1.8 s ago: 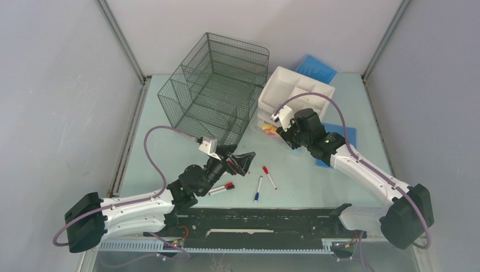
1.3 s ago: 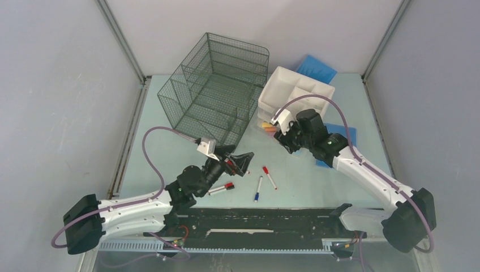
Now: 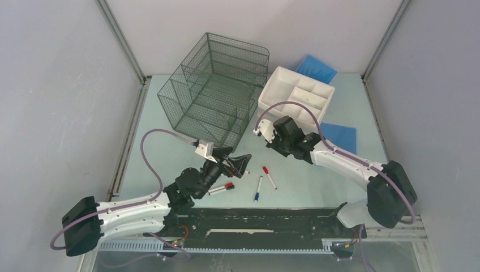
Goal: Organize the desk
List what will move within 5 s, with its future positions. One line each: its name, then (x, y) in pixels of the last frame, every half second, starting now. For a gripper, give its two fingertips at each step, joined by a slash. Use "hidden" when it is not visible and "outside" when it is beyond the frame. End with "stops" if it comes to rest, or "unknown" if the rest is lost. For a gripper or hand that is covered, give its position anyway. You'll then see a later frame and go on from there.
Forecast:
robot's left gripper: (233, 147)/(250, 154) (232, 147)/(249, 154) (232, 148)/(248, 155) (235, 150)/(251, 156) (259, 146)/(273, 149) (277, 144)/(289, 141) (283, 139)/(293, 133) (283, 141)/(292, 133) (284, 138)/(291, 131) (285, 135)/(289, 131) (281, 140)/(286, 137)
robot's right gripper: (279, 145)/(279, 145) (284, 135)/(290, 128) (282, 138)/(288, 131) (281, 143)/(286, 134) (299, 131)/(306, 123) stops

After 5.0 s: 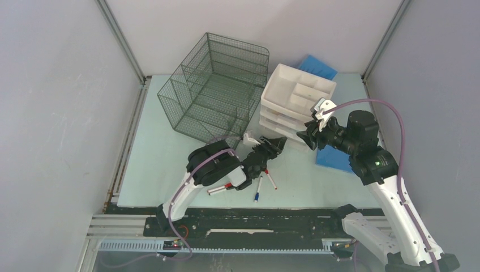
white drawer organizer: (296, 106) (293, 109) (290, 112) stops
clear drawer with highlighters: (289, 125) (286, 128) (283, 132) stops
clear plastic drawer: (288, 134) (285, 137) (282, 141) (281, 141) (281, 141) (281, 141) (281, 141) (281, 142) (277, 148) (274, 152) (274, 153)
robot's left gripper: (281, 140)/(286, 137) (275, 148)/(280, 145) (272, 151)/(276, 148) (268, 152)/(273, 148) (268, 156)/(277, 149) (269, 154)/(277, 148) (271, 152)/(279, 145) (272, 151)/(278, 146) (266, 156)/(272, 151) (262, 161)/(268, 156) (258, 157)/(270, 154)
robot's right gripper: (297, 133)/(304, 124) (297, 133)/(304, 124) (290, 139)/(293, 135) (289, 140)/(290, 139) (289, 140)/(290, 139) (289, 140)/(290, 139) (289, 140)/(290, 139) (288, 141)/(289, 139) (292, 139)/(293, 138) (294, 139)/(295, 138) (290, 143)/(295, 135)

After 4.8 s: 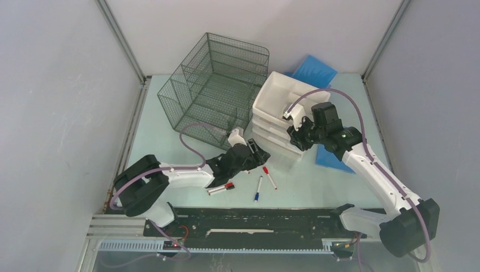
blue-capped marker: (259, 189) (259, 189) (259, 189) (259, 189) (259, 189) hidden (259, 189) (259, 189) hidden (257, 174) (261, 169)
robot's left gripper: (259, 158)/(269, 155) (248, 153)/(265, 157) (223, 157)/(241, 160) (236, 168)/(251, 175) (248, 179)/(262, 188) (251, 184)/(262, 191) (254, 184)/(261, 189) (257, 186)/(258, 186) (258, 182)/(258, 182) (256, 172)/(256, 172) (261, 161)/(261, 161)
robot's right gripper: (291, 141)/(295, 136) (287, 147)/(292, 136) (285, 154)/(289, 141) (284, 155)/(288, 142) (284, 156)/(287, 142) (284, 155)/(288, 142) (284, 156)/(288, 143) (284, 156)/(287, 143) (284, 156)/(287, 143) (283, 158)/(286, 144) (278, 162)/(280, 148)

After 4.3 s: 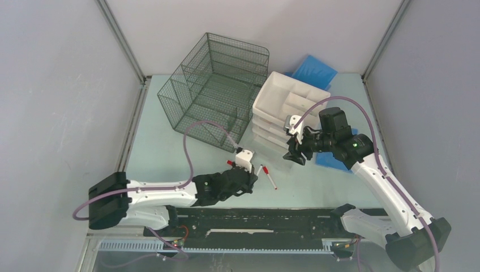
blue-capped marker: (256, 176) (260, 170) (264, 165) (268, 159) (271, 156) (274, 152) (273, 151) (269, 153) (265, 154) stops
robot's left gripper: (256, 176)/(256, 176) (260, 164)/(260, 164) (265, 155)/(265, 155) (269, 153)/(269, 153) (271, 153)/(271, 153) (263, 151)/(275, 160) (250, 158)/(264, 169) (241, 165)/(256, 175) (236, 170)/(251, 179) (226, 181)/(241, 187) (227, 185)/(238, 190)
robot's right gripper: (284, 157)/(287, 144) (280, 161)/(282, 147) (271, 155)/(275, 143) (266, 146)/(272, 138) (266, 143)/(266, 143) (268, 141)/(268, 141) (272, 136)/(272, 136) (271, 137)/(271, 137) (269, 145)/(273, 139) (269, 158)/(271, 149) (270, 161)/(272, 152)

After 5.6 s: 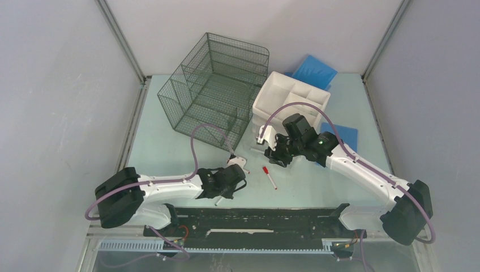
black-capped marker: (224, 195) (233, 194) (255, 170) (261, 151) (266, 145) (270, 145) (270, 146) (272, 149) (277, 152) (277, 156) (277, 158)
robot's left gripper: (229, 189)/(231, 190) (239, 187)/(239, 188) (260, 161)/(261, 161) (261, 140)/(262, 141) (266, 137)/(267, 137) (270, 136)/(271, 137) (256, 134)/(268, 142) (231, 149)/(248, 159) (223, 171)/(240, 179) (220, 176)/(238, 183) (218, 182)/(236, 188)
robot's right gripper: (270, 161)/(272, 152) (269, 164)/(271, 154) (272, 165)/(273, 151) (272, 165)/(272, 148) (267, 158)/(270, 147) (268, 149)/(268, 149) (269, 148)/(269, 148) (273, 153)/(273, 153) (277, 152)/(277, 152) (279, 154)/(281, 149) (275, 161)/(278, 151)

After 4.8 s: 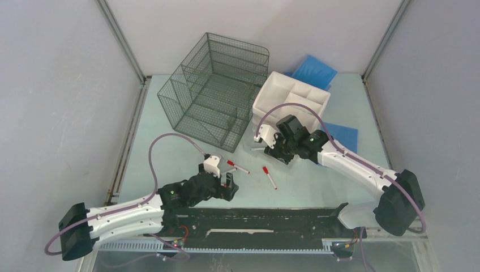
red-capped marker: (219, 185) (219, 185) hidden hidden (225, 190) (236, 183) (248, 174) (259, 152) (264, 144) stops
robot's left gripper: (219, 179)/(237, 186) (221, 181)/(239, 188) (219, 182)/(235, 191) (218, 182)/(229, 189) (225, 187)/(228, 188) (237, 188)/(237, 188) (250, 171)/(250, 171) (260, 149)/(260, 149) (264, 141)/(264, 141) (267, 142)/(267, 142) (265, 141)/(269, 143)
robot's right gripper: (277, 158)/(280, 149) (273, 162)/(276, 152) (273, 162)/(276, 152) (274, 161)/(276, 152) (274, 161)/(276, 152) (273, 161)/(276, 152) (272, 164)/(274, 154) (270, 170)/(270, 157) (265, 160)/(267, 150) (266, 150)/(266, 149) (266, 149)/(266, 149)

